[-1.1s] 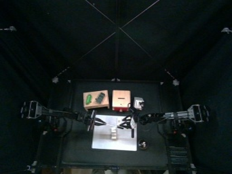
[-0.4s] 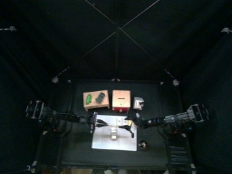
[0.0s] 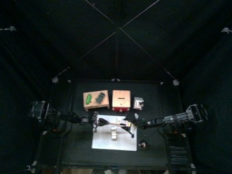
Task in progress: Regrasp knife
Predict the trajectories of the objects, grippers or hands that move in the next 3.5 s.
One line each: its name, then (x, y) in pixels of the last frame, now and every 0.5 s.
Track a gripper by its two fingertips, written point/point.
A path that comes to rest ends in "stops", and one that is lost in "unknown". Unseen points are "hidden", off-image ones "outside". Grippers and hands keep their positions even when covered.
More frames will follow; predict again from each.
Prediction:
robot's left gripper: (108, 122)/(108, 125) (109, 122)/(108, 125) (107, 122)/(107, 125) (107, 125)/(107, 128) (107, 127)/(106, 130) (107, 128)/(106, 131) (107, 127)/(106, 130) (108, 125)/(107, 129)
robot's right gripper: (122, 128)/(124, 121) (121, 130)/(123, 122) (120, 130)/(121, 125) (121, 128)/(121, 126) (120, 127)/(121, 124) (120, 127)/(120, 124) (121, 125)/(121, 123) (121, 124)/(121, 121)

